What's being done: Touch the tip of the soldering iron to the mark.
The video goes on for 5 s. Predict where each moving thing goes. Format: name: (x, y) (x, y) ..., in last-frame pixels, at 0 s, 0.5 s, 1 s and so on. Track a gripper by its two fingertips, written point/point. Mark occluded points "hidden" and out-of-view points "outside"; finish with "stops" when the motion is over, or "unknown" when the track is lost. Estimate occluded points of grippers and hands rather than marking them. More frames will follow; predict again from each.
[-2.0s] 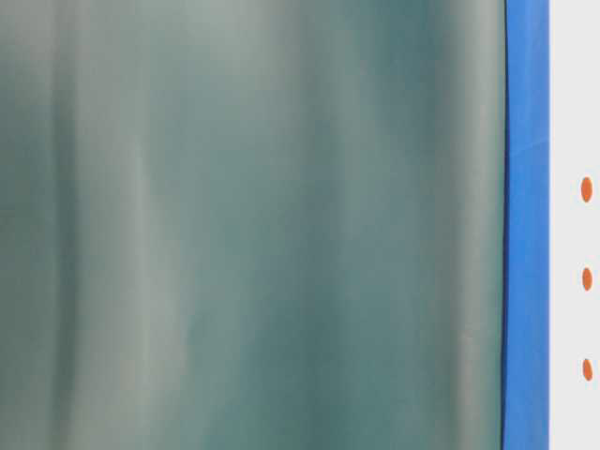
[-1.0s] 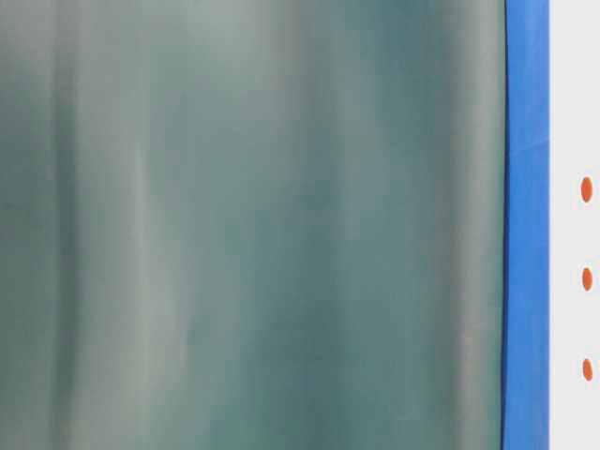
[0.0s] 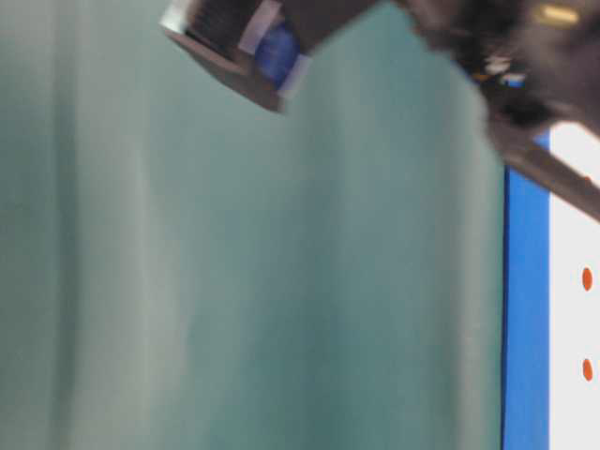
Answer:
red-handled soldering iron: hidden hidden hidden hidden hidden (417, 241) (420, 250) (404, 238) (407, 221) (436, 193) (456, 173)
black robot gripper: outside outside outside outside outside (448, 203)/(433, 217) (447, 211)/(433, 221) (422, 205)/(412, 213) (424, 189)/(416, 198) (450, 158)/(442, 167) (468, 136)/(460, 147)

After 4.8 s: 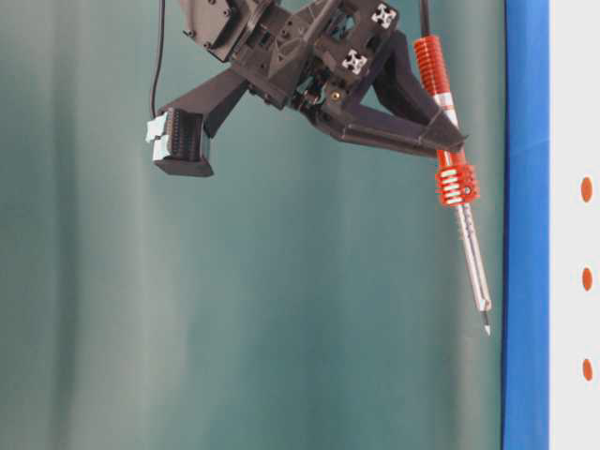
red-handled soldering iron: (454, 175) (459, 169) (462, 165) (472, 171) (496, 186) (536, 205) (551, 212) (551, 212) (551, 212) (467, 213) (429, 210)
black robot gripper: (466, 139)/(458, 149) (470, 132)/(463, 143) (473, 127)/(466, 138) (481, 134)/(473, 145) (504, 150)/(496, 161) (548, 169)/(540, 180) (564, 175)/(556, 188) (564, 175)/(556, 188) (564, 175)/(556, 187) (480, 176)/(472, 187) (442, 173)/(434, 184)

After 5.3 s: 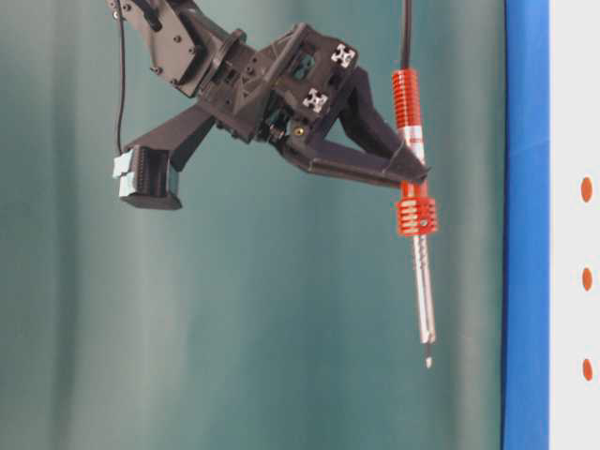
red-handled soldering iron: (415, 208) (423, 134) (421, 97) (420, 97) (420, 97) (442, 97) (524, 109) (534, 117) (544, 124) stops
black robot gripper: (428, 171)/(421, 182) (435, 96)/(427, 107) (433, 56)/(425, 67) (433, 56)/(425, 67) (433, 56)/(425, 67) (453, 56)/(445, 68) (535, 69)/(527, 82) (546, 78)/(538, 91) (556, 86)/(549, 99) stops

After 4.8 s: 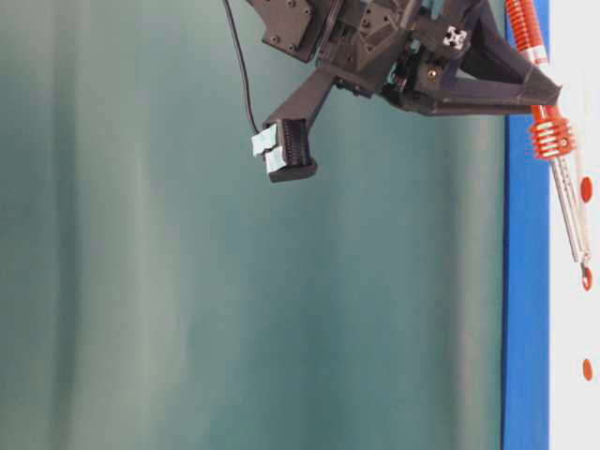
red-handled soldering iron: (548, 127) (548, 125) (465, 136) (411, 142) (413, 114) (415, 56) (411, 31) (411, 31) (422, 31) (478, 33) (533, 35)
black robot gripper: (561, 89)/(553, 102) (559, 86)/(552, 99) (476, 97)/(468, 109) (421, 103)/(414, 115) (422, 75)/(415, 87) (423, 20)/(415, 27) (419, 0)/(411, 2) (420, 0)/(411, 2) (431, 0)/(423, 3) (488, 0)/(480, 6) (544, 0)/(536, 9)

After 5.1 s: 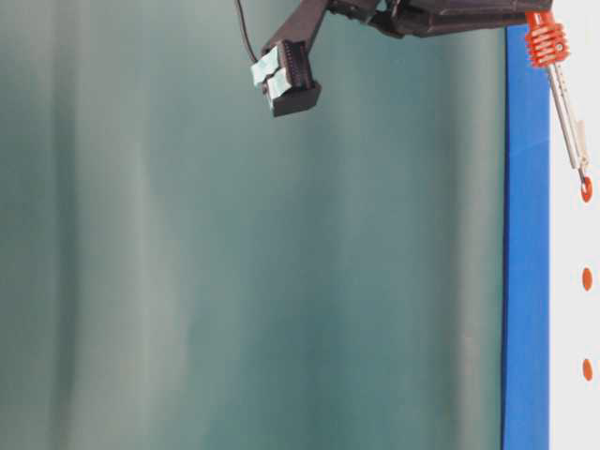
red-handled soldering iron: (544, 36) (544, 35) (544, 35) (545, 35) (452, 42) (411, 41) (410, 40) (437, 14) (486, 54) (530, 186) hidden
black robot gripper: (555, 0)/(547, 9) (555, 0)/(548, 9) (556, 0)/(548, 9) (556, 0)/(548, 8) (465, 2)/(457, 13) (425, 2)/(417, 13) (424, 0)/(415, 9) outside outside (587, 169)/(572, 188) outside

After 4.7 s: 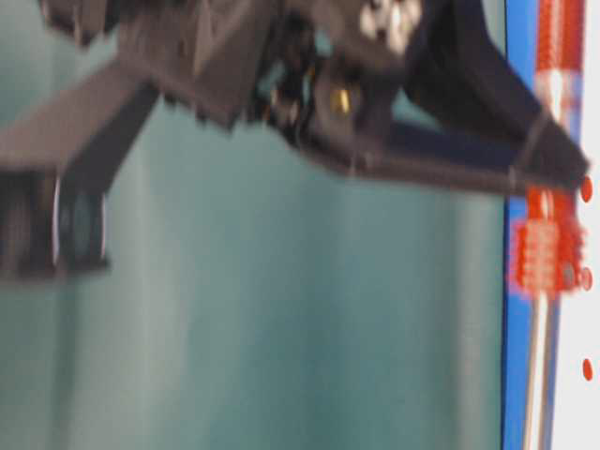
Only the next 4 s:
black robot gripper: (587, 169)/(572, 188) outside outside outside outside outside outside (522, 238)/(513, 251) (428, 134)/(395, 138)

